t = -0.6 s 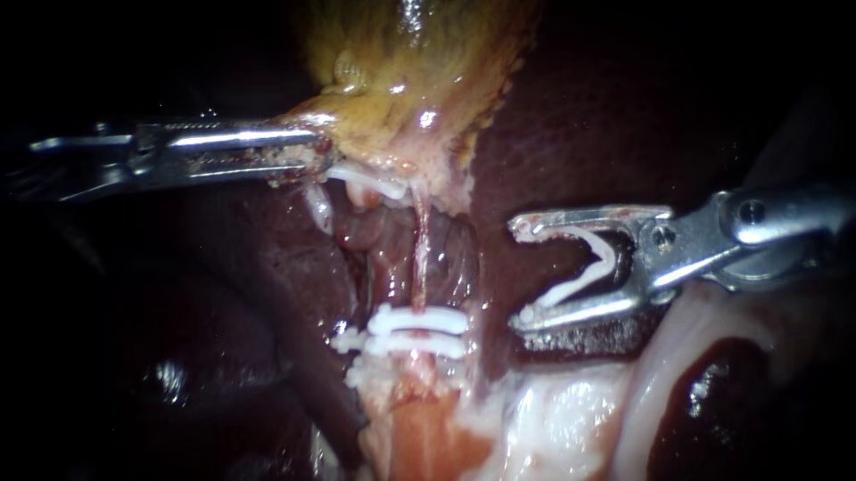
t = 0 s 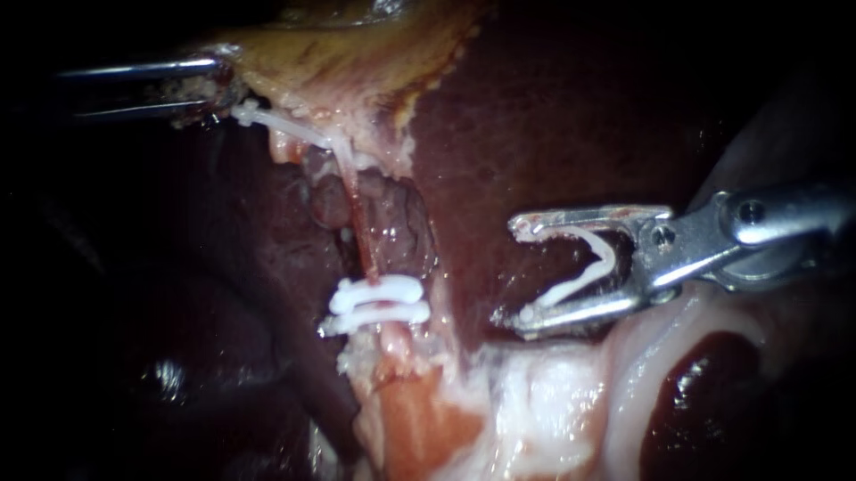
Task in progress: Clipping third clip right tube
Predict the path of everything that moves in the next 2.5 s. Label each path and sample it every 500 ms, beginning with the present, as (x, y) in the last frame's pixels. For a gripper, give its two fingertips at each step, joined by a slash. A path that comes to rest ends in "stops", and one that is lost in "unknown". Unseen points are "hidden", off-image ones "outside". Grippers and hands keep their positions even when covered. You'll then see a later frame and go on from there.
white surgical clip: (578, 265) (504, 227) (421, 222) (369, 220) (350, 217) (345, 218)
yellow gallbladder: (350, 56) (358, 61) (362, 63) stops
left gripper: (231, 68)/(234, 106) (237, 75)/(239, 110) (242, 78)/(245, 113) stops
right gripper: (511, 227)/(512, 323) (447, 191)/(435, 279) (372, 192)/(357, 269) (317, 193)/(303, 265) (293, 193)/(277, 260) (281, 202)/(267, 258)

